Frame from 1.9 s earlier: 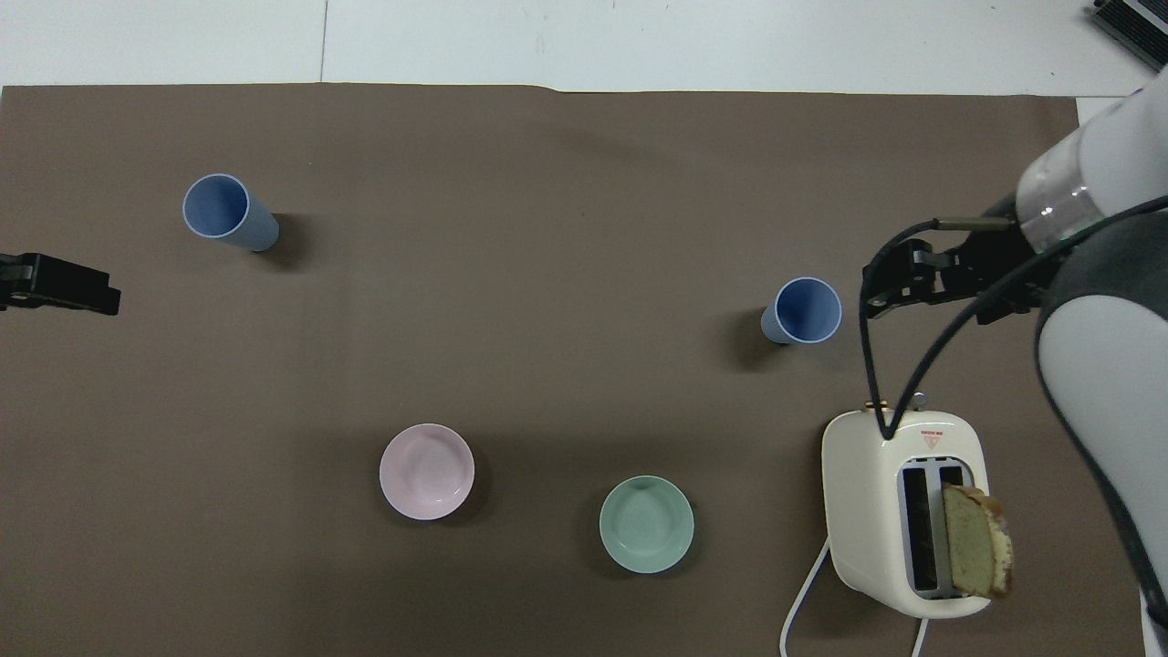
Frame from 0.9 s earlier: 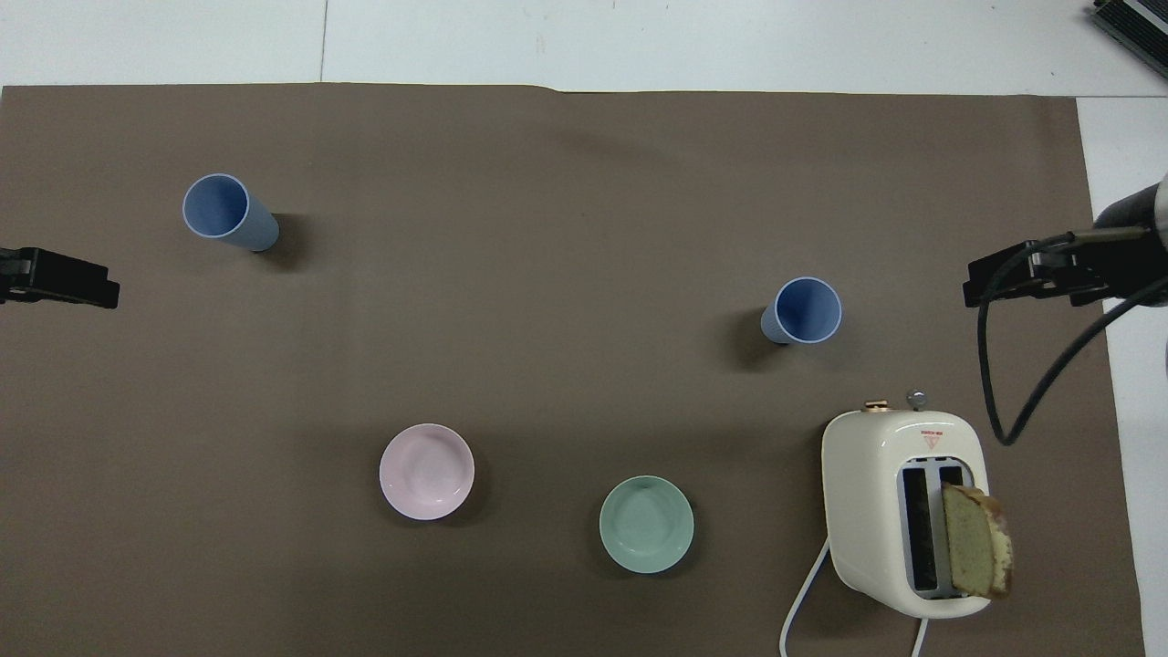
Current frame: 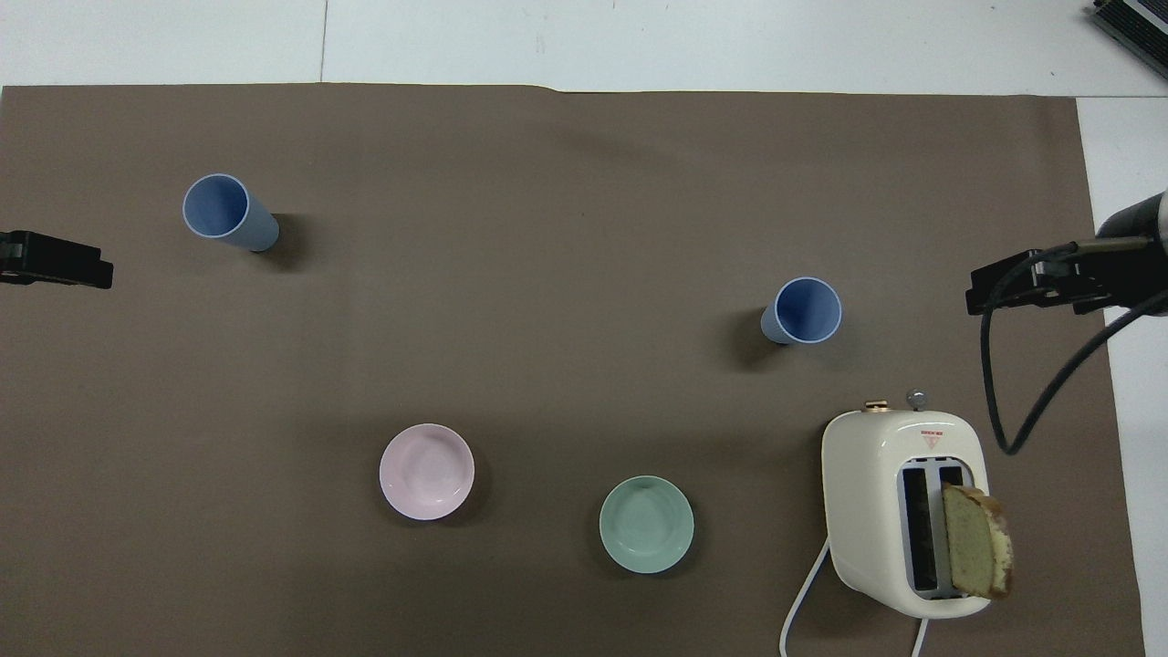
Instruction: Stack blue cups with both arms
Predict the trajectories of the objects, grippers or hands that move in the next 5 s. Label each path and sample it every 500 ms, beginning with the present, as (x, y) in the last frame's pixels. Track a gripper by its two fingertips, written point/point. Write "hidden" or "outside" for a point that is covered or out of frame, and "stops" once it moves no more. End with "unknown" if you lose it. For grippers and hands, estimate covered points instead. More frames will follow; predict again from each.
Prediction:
blue cup: (230, 212) (230, 212) (230, 212) (230, 212) (232, 213) (268, 223) (399, 270) (519, 334) (534, 346) stops
robot's left gripper: (98, 273)/outside (113, 235)/(14, 232) (144, 219)/(59, 215) (194, 203)/(121, 201) (214, 209)/(170, 208) (221, 216)/(218, 216) (401, 269)/(398, 269) (494, 332)/(492, 332) (510, 339)/(500, 338) (495, 304)/(426, 302) (296, 290)/(211, 288)
robot's right gripper: (1074, 301)/(974, 303) (1088, 302)/(988, 301) (1087, 302)/(987, 301) (1086, 303)/(987, 302) (1087, 303)/(987, 303) (1085, 304)/(985, 303) (1085, 304)/(985, 303) (1085, 304)/(985, 304) (1085, 305)/(985, 304) (1084, 305)/(984, 304) (1061, 331)/(965, 330)

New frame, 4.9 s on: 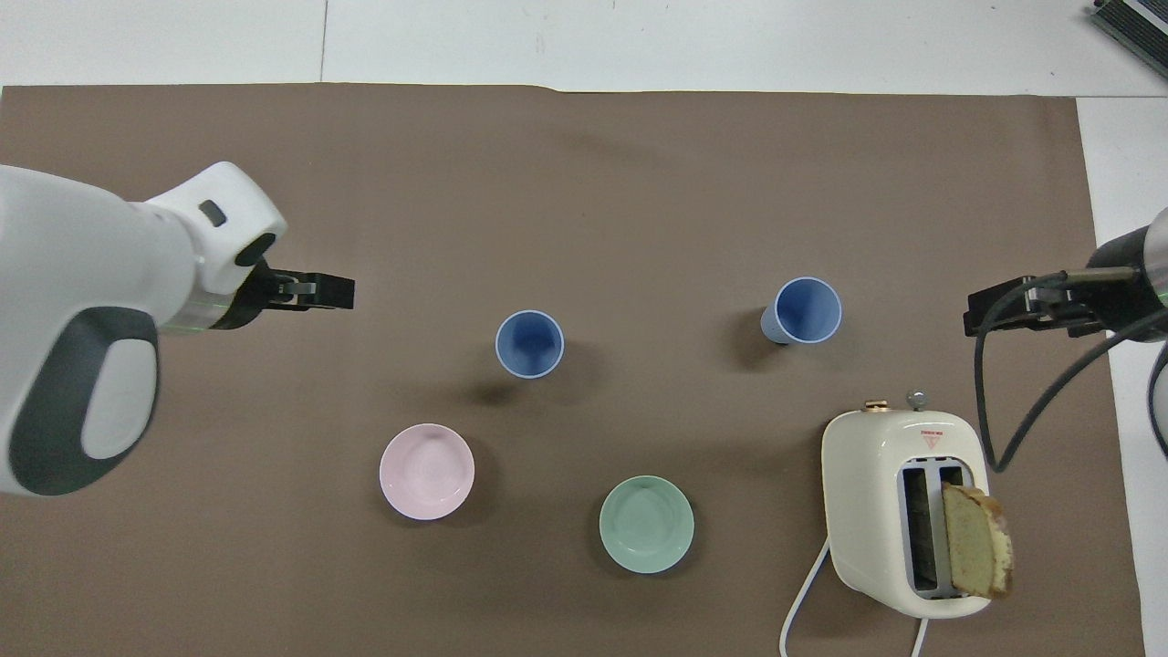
blue cup: (801, 310) (801, 310) (801, 310) (801, 310) (801, 310) (797, 307) (767, 289) (664, 285) (568, 308) (519, 330) (530, 331)
robot's left gripper: (335, 294)/(253, 293) (171, 274)/(74, 271) (122, 290)/(17, 285) (115, 292)/(9, 287) stops
robot's right gripper: (1068, 325)/(971, 324) (1013, 333)/(925, 334) (929, 312)/(855, 315) (896, 307)/(828, 309) (858, 311)/(815, 313) (833, 309)/(829, 309) (807, 290)/(803, 290) (706, 294)/(702, 294) (557, 324)/(553, 324) (560, 340)/(556, 340) (569, 335)/(565, 335)

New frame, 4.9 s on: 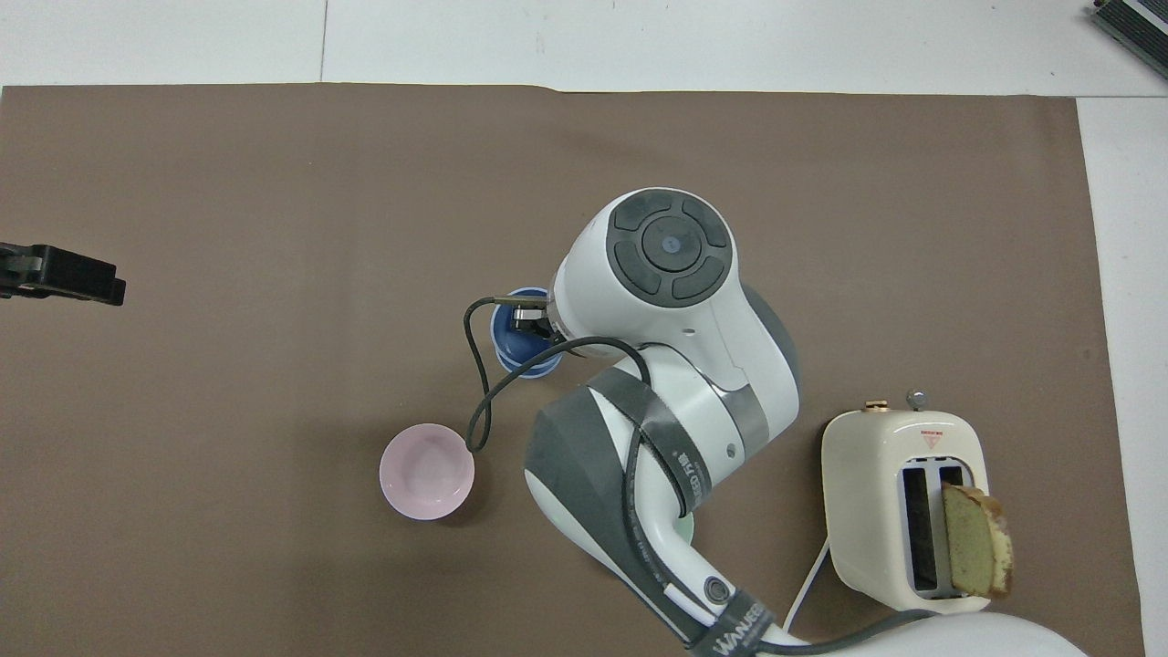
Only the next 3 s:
robot's right gripper: (569, 335)/(565, 335) (590, 337)/(545, 331) (634, 331)/(556, 321) (865, 276)/(775, 276) (1111, 298)/(1004, 302) (1139, 309)/(1035, 313) (1125, 311)/(1022, 316)

